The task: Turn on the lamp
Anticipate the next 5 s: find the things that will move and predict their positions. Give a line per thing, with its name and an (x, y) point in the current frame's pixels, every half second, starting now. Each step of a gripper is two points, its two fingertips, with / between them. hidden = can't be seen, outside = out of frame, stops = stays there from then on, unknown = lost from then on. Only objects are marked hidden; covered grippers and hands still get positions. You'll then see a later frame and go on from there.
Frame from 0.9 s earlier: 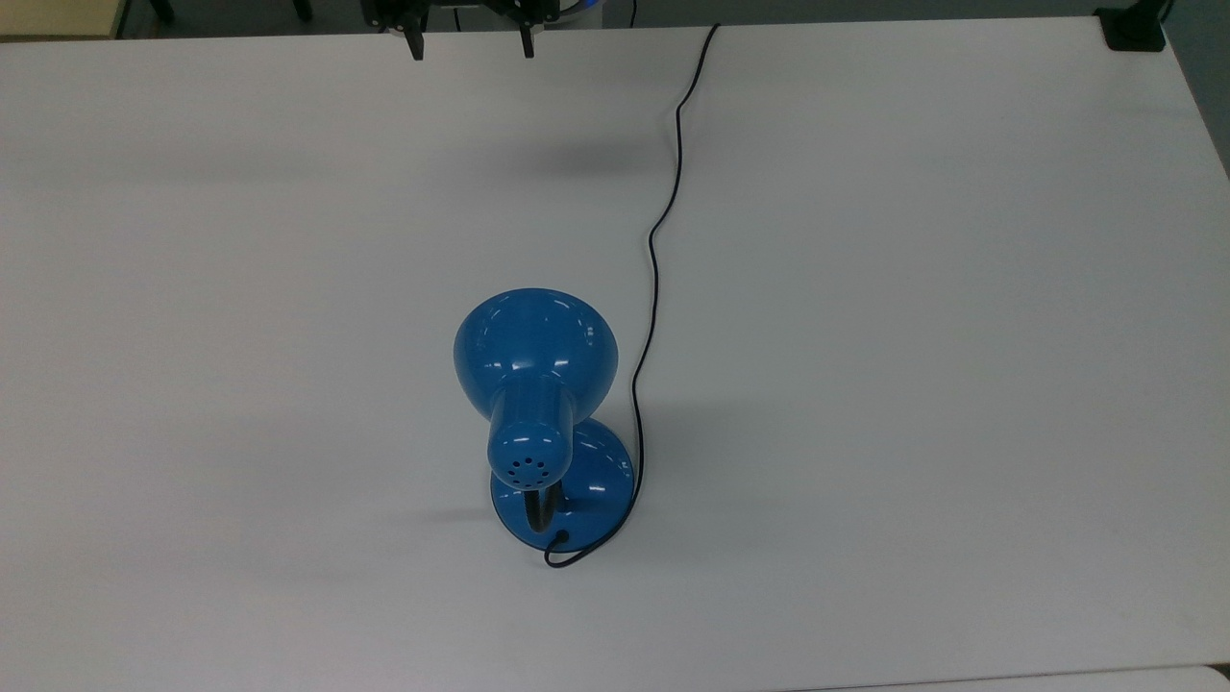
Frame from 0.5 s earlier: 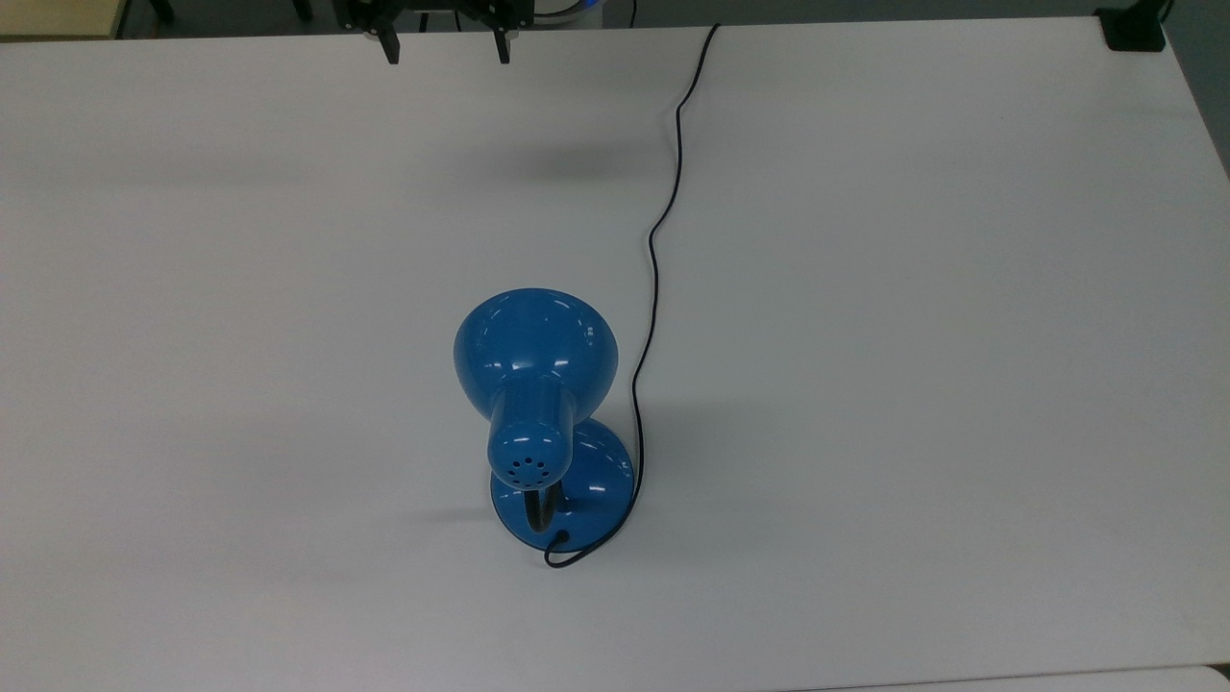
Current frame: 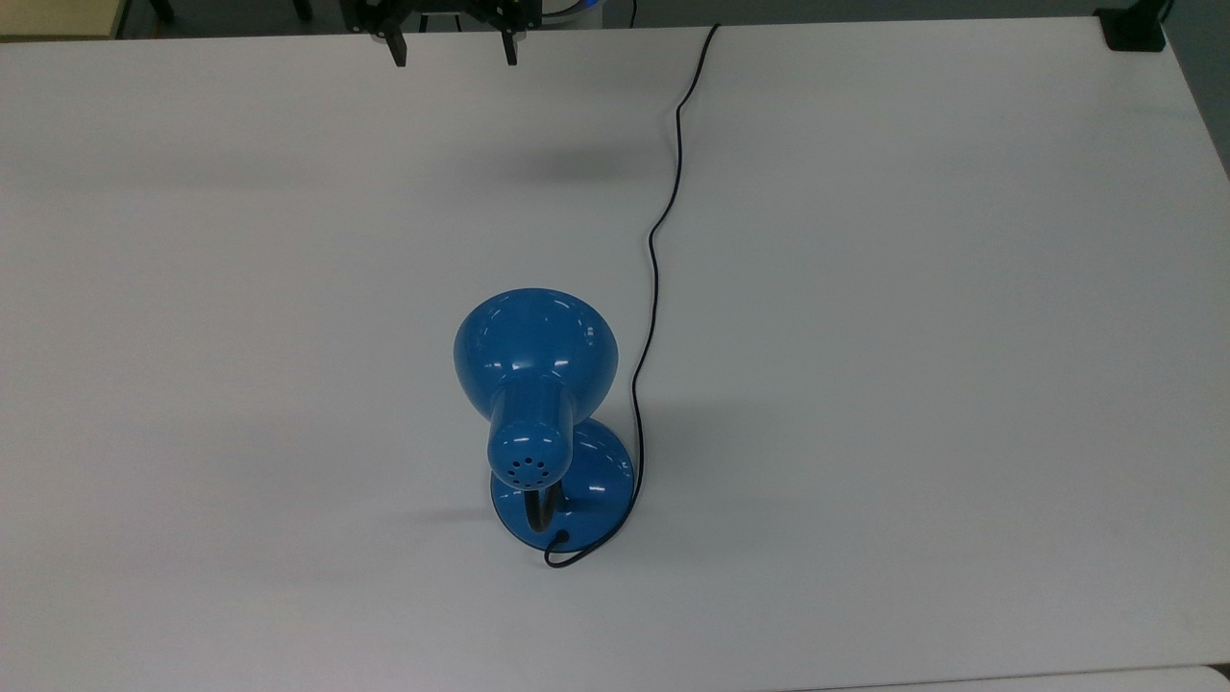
black robot gripper: (400, 65)/(511, 63) (405, 77)/(515, 71) (433, 88)/(513, 82) (458, 129)/(493, 127) (489, 216)/(501, 216) (519, 318)/(529, 318) (538, 389)/(547, 389) (561, 424)/(571, 424) (567, 439)/(577, 439) stops

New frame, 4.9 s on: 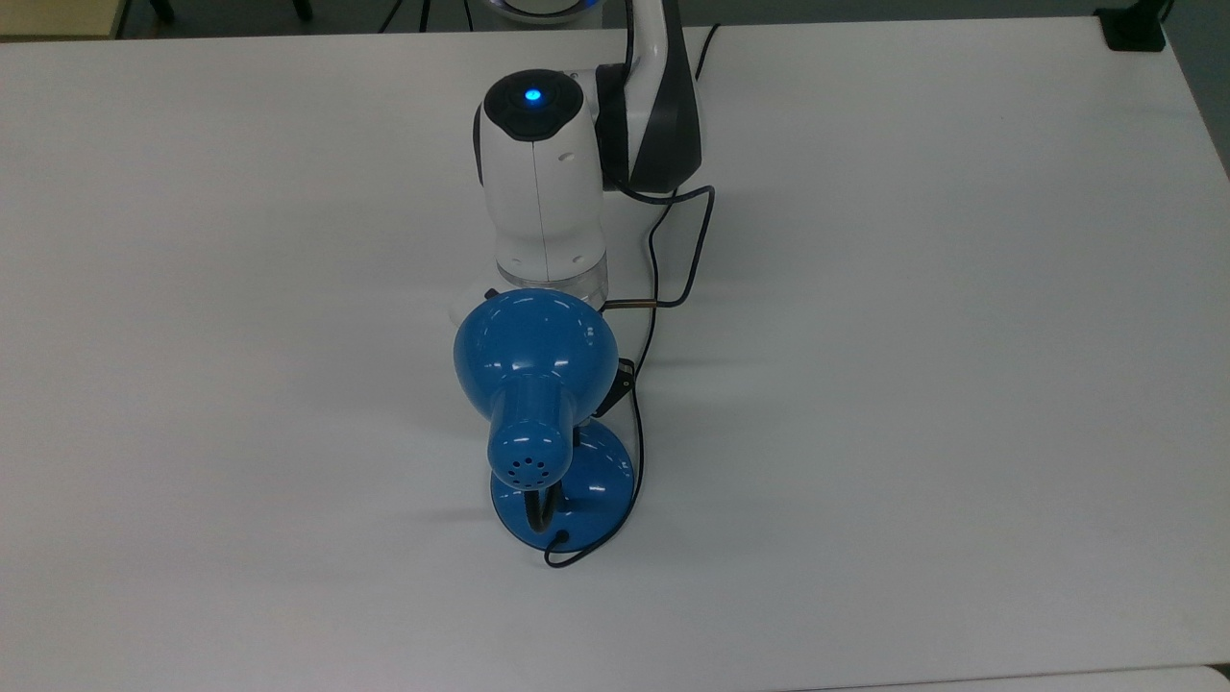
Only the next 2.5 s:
black robot gripper: (567, 446)/(577, 446) (567, 450)/(577, 450) (567, 452)/(577, 452) (538, 403)/(547, 403) (495, 215)/(510, 215) (434, 97)/(521, 106)

